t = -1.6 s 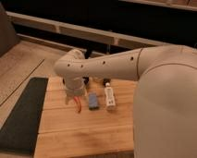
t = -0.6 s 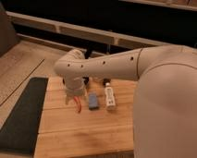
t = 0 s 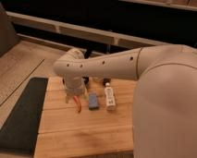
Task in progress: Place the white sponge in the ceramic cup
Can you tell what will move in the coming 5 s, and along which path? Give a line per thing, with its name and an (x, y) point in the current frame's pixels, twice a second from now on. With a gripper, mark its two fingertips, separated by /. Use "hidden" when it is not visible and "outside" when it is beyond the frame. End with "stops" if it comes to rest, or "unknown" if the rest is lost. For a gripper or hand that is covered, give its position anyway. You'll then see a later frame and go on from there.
robot's right gripper: (68, 102)/(88, 100) (66, 86)/(84, 81) (66, 86)/(84, 81) (79, 97)/(96, 95) (79, 97)/(96, 95) (85, 101)/(102, 98) (85, 98)/(101, 95) (86, 100)/(101, 97) (86, 99)/(101, 96) (90, 91)/(105, 87) (85, 94)/(99, 89)

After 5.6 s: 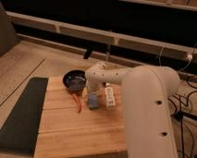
blue-gray sponge: (93, 101) (94, 98) (95, 96) (99, 87) (101, 78) (104, 73) (106, 64) (99, 60) (97, 60) (98, 60) (99, 59)
robot's right gripper: (83, 97)/(96, 92) (87, 97)/(95, 94) (93, 89)/(94, 89) (99, 77)/(100, 76) (101, 72)/(102, 71) (107, 65)/(108, 64) (107, 54)/(108, 54) (97, 53)/(98, 52) (95, 53)/(96, 52) (98, 52)/(99, 52) (97, 52)/(98, 52)

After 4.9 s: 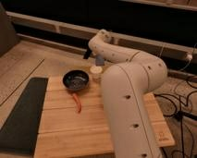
blue-gray sponge: (100, 59) (97, 59) (95, 60) (94, 62) (94, 63) (94, 63) (95, 64) (95, 65) stops
robot's right gripper: (98, 52)/(99, 52) (93, 52)/(94, 52) (92, 54)/(93, 53) (91, 56)/(92, 55) (93, 57)/(93, 56) (92, 57)/(93, 57) (93, 58)/(94, 57) (93, 58)/(94, 57) (93, 58)/(94, 58) (90, 61)/(96, 58) (86, 64)/(101, 56)

